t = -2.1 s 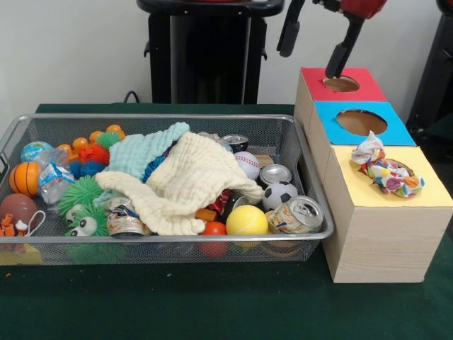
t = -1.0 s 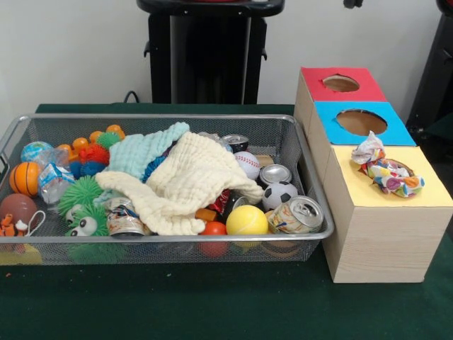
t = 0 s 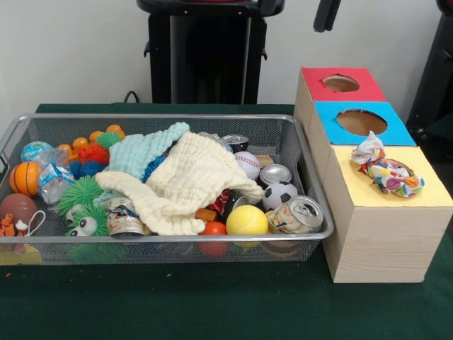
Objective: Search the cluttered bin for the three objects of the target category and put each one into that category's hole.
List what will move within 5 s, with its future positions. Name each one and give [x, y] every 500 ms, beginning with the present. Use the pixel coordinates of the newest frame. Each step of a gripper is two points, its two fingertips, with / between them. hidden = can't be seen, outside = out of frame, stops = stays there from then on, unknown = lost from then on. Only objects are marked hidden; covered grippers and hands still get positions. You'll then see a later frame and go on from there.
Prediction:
black two-finger gripper: [268, 13]/[319, 30] [270, 16]/[324, 33] [276, 24]/[329, 40] [277, 40]/[328, 57] [280, 43]/[332, 59] [282, 43]/[333, 60] [284, 44]/[336, 60] [287, 45]/[339, 61] [292, 46]/[345, 62] [296, 47]/[348, 63] [297, 50]/[351, 65]

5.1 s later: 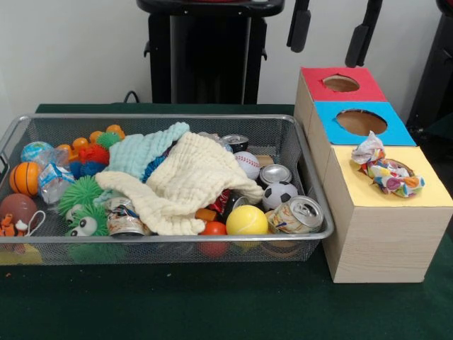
black two-finger gripper: [297, 50]/[351, 66] [302, 52]/[356, 67] [304, 52]/[359, 67] [321, 57]/[342, 63] [329, 60]/[341, 64] [338, 64]/[350, 68] [350, 79]/[362, 84] [358, 86]/[369, 90] [363, 92]/[374, 95] [360, 102]/[371, 106] [357, 117]/[368, 121]

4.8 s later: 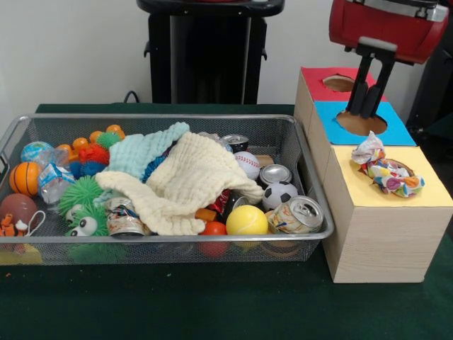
black two-finger gripper: [355, 113]/[366, 117] [361, 126]/[372, 130] [369, 133]/[378, 137] [366, 141]/[376, 144] [362, 151]/[372, 155] [366, 161]/[377, 165] [376, 166]/[386, 170] [379, 166]/[389, 169] [370, 167]/[380, 171] [365, 170]/[375, 175] [372, 175]/[381, 179]

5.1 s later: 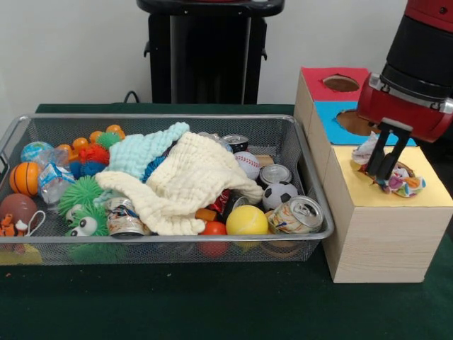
black two-finger gripper: [372, 175]/[382, 179] [383, 169]/[393, 173] [392, 167]/[402, 171] [398, 169]/[407, 173] [400, 172]/[409, 176] [401, 171]/[410, 175] [395, 169]/[404, 173] [382, 168]/[392, 172] [379, 169]/[389, 173] [381, 171]/[391, 175] [382, 174]/[391, 178]

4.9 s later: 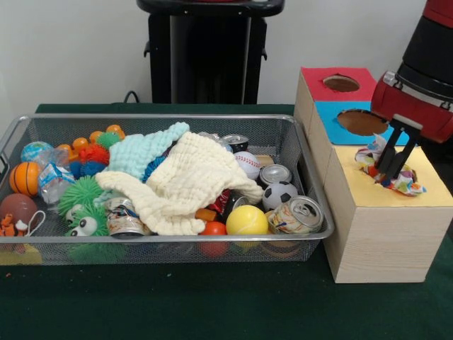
black two-finger gripper: [382, 173]/[391, 178] [382, 176]/[391, 181] [388, 175]/[398, 179] [392, 174]/[401, 178] [391, 174]/[401, 178] [393, 175]/[402, 179] [394, 176]/[403, 181] [391, 180]/[400, 184] [388, 186]/[397, 190] [386, 192]/[395, 196] [386, 194]/[395, 198]

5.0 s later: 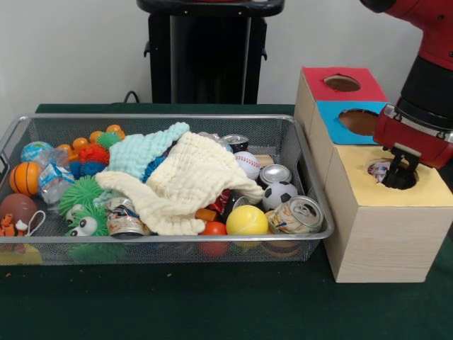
black two-finger gripper: [386, 194]/[395, 198] [386, 194]/[395, 198] [386, 194]/[395, 198] [382, 195]/[391, 199] [382, 193]/[391, 198] [381, 193]/[390, 197] [381, 191]/[391, 195] [386, 178]/[395, 182] [394, 151]/[403, 155] [398, 115]/[406, 120] [383, 68]/[391, 73]

